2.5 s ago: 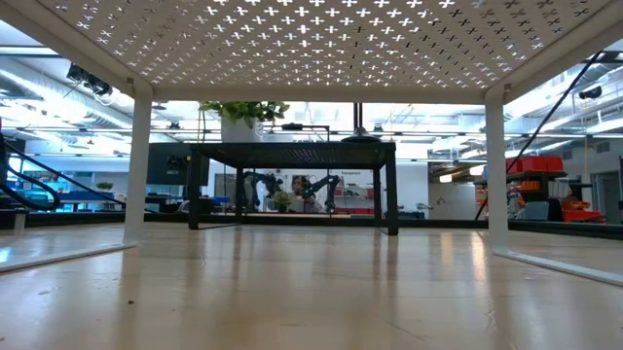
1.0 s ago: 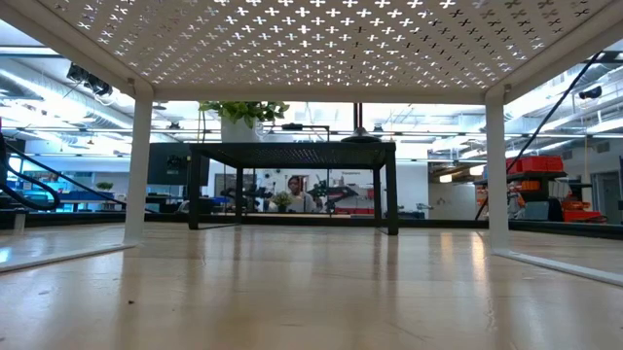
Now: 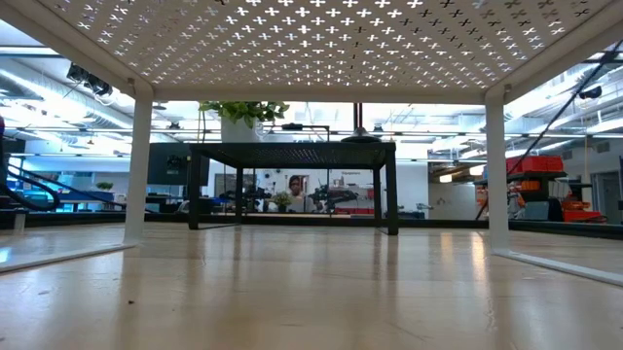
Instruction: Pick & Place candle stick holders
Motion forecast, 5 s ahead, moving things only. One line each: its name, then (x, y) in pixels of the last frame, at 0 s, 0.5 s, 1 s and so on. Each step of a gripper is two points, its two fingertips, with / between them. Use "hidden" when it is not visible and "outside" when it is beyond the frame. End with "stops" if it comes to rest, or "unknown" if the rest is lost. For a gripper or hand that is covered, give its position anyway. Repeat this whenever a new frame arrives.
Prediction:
left gripper: outside outside (175, 98)/(165, 100) (169, 111)/(162, 114) (169, 111)/(162, 114) (161, 93)/(153, 96) (158, 87)/(150, 90) stops
right gripper: outside outside (471, 88)/(480, 91) (476, 104)/(484, 107) (478, 104)/(485, 107) (487, 83)/(495, 86) (491, 75)/(498, 78) stops

